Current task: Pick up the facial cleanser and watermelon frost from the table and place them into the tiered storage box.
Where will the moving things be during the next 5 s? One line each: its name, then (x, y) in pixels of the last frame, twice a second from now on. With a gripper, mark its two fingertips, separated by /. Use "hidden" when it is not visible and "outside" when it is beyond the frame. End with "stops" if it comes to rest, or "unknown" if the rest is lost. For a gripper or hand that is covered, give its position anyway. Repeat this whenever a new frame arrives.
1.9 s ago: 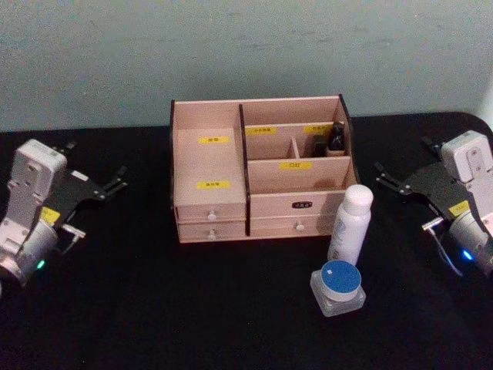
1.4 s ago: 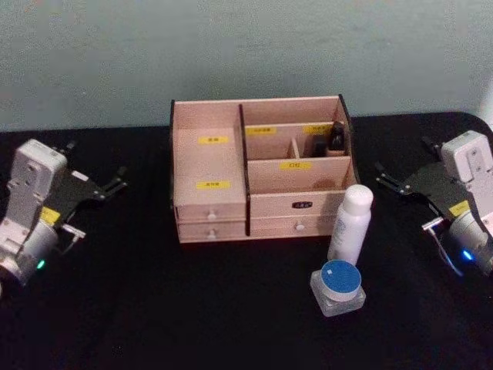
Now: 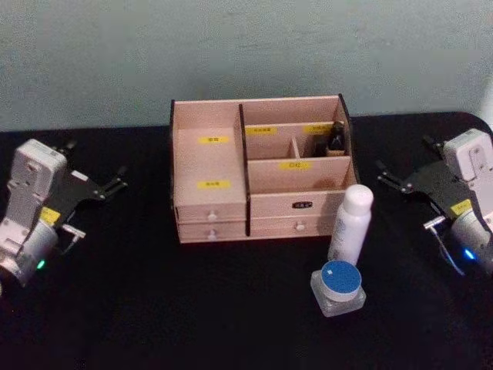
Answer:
robot's right gripper: (382, 164)/(427, 139) (396, 188)/(442, 162) (392, 230)/(435, 204) (363, 240)/(403, 215) (336, 232)/(375, 209) (330, 229)/(369, 206) (329, 225)/(368, 203) (329, 225)/(368, 203) (336, 220)/(360, 206) (336, 220)/(360, 206) (334, 215)/(358, 202)

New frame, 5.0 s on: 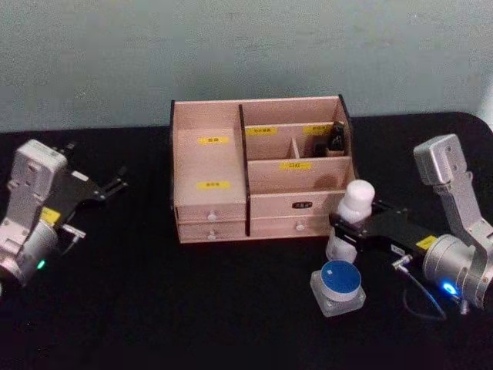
white facial cleanser bottle: (350, 223) (346, 160) (327, 117) (304, 100) (292, 104) (280, 106) (278, 118) (279, 130) (280, 137) stops
robot's right gripper: (334, 215)/(358, 202) (330, 159)/(356, 142) (308, 99)/(333, 82) (284, 97)/(307, 82) (270, 101)/(292, 87) (264, 101)/(286, 87) (262, 111)/(284, 97) (263, 126)/(284, 112) (264, 132)/(286, 118) (262, 134)/(289, 116) (258, 137)/(294, 114)

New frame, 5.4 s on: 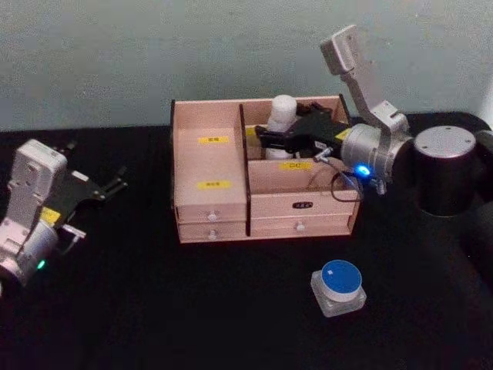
robot's right gripper: (260, 129)/(296, 105) (281, 135)/(318, 104) (306, 223)/(336, 182) (316, 276)/(345, 236) (324, 296)/(353, 256) (328, 294)/(357, 253) (330, 296)/(361, 258) (327, 300)/(358, 263) (327, 300)/(357, 264) (327, 299)/(357, 265) (330, 294)/(352, 269)

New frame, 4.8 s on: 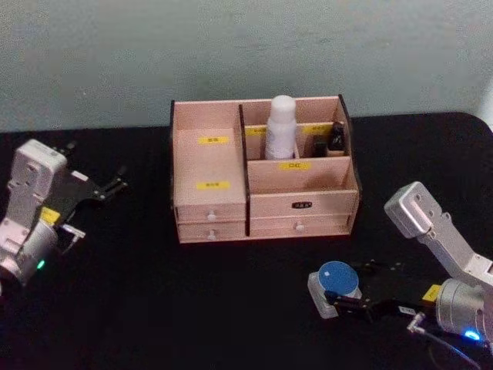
clear cream jar with blue lid: (335, 290) (335, 290) (333, 285) (321, 249) (288, 188) (253, 149) (223, 127) (214, 139) (211, 156) stops
robot's right gripper: (330, 295)/(352, 268) (330, 294)/(352, 269) (328, 293)/(350, 268) (319, 260)/(341, 230) (281, 184)/(303, 153) (247, 145)/(269, 118) (217, 131)/(237, 105) (210, 143)/(229, 119) (205, 158)/(224, 135) (205, 160)/(223, 137) (202, 164)/(228, 132)

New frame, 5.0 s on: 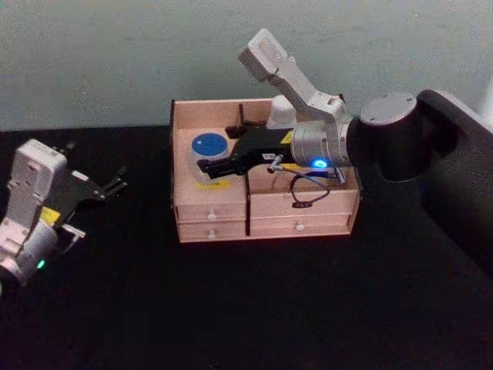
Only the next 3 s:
robot's right gripper: (202, 164)/(228, 132) (197, 148)/(224, 113) (247, 105)/(286, 68) (369, 130)/(423, 106) (398, 177)/(450, 162) (385, 198)/(433, 184) (385, 198)/(433, 184)

